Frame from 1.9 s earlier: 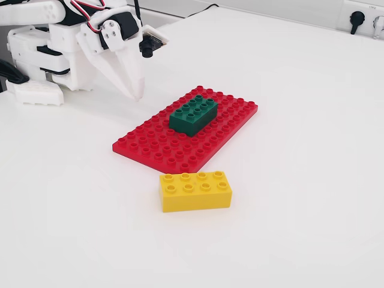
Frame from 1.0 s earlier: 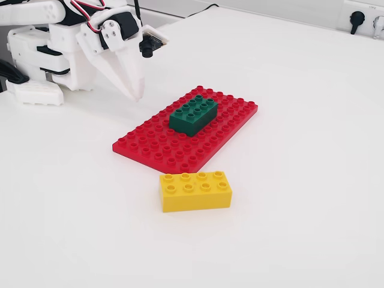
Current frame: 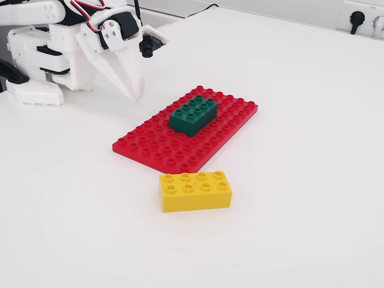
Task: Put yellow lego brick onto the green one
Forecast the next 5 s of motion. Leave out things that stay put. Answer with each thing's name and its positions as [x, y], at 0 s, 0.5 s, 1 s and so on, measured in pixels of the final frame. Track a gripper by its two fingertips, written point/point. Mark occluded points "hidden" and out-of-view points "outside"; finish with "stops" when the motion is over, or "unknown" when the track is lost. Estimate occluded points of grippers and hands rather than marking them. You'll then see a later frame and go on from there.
white robot gripper: [136, 101]/[141, 98] [136, 101]/[141, 98] [136, 101]/[141, 98] [136, 101]/[141, 98] [136, 101]/[141, 98] [131, 91]/[143, 86] [139, 28]/[155, 11] [156, 58]/[170, 53] [173, 88]/[184, 94] [187, 119]/[195, 133] [187, 149]/[195, 165]

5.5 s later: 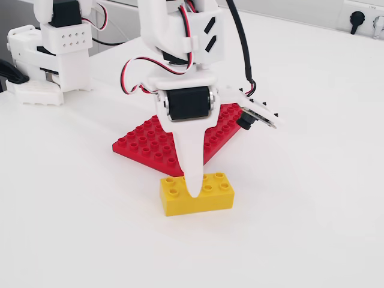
yellow lego brick: [197, 194] [197, 194] [197, 194] [195, 191] [195, 189] [196, 187] [195, 181] [194, 160] [232, 86] [212, 39] [179, 40]
white robot gripper: [187, 179]/[194, 197] [189, 172]/[196, 188] [184, 177]/[189, 195] [180, 187]/[183, 208] [181, 190]/[187, 211] [182, 190]/[187, 209] [181, 185]/[186, 203] [180, 164]/[185, 182] [212, 89]/[232, 104] [191, 43]/[220, 52] [158, 44]/[188, 53]

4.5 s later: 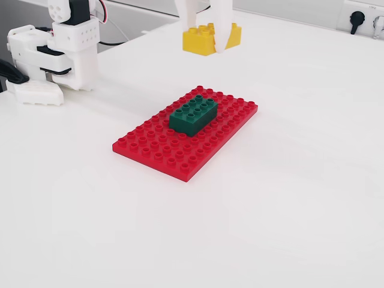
yellow lego brick: [212, 39] [179, 40] [185, 59] [190, 79] [193, 91] [190, 94] [190, 95] [190, 99] [192, 100] stops
white robot gripper: [191, 43]/[220, 52] [158, 44]/[188, 53] [165, 64]/[194, 72] [171, 84]/[200, 92] [173, 95]/[202, 104] [172, 97]/[198, 107] [171, 99]/[197, 109] [171, 103]/[198, 113] [174, 103]/[200, 113] stops

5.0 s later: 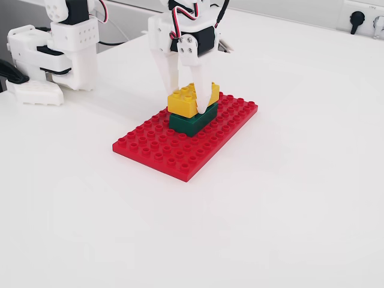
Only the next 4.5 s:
white robot gripper: [175, 103]/[202, 113] [175, 103]/[202, 113] [175, 107]/[202, 118] [174, 110]/[203, 123] [173, 112]/[205, 125] [170, 105]/[206, 116] [159, 73]/[181, 76] [148, 40]/[156, 37] [140, 64]/[145, 60] [137, 92]/[142, 89]

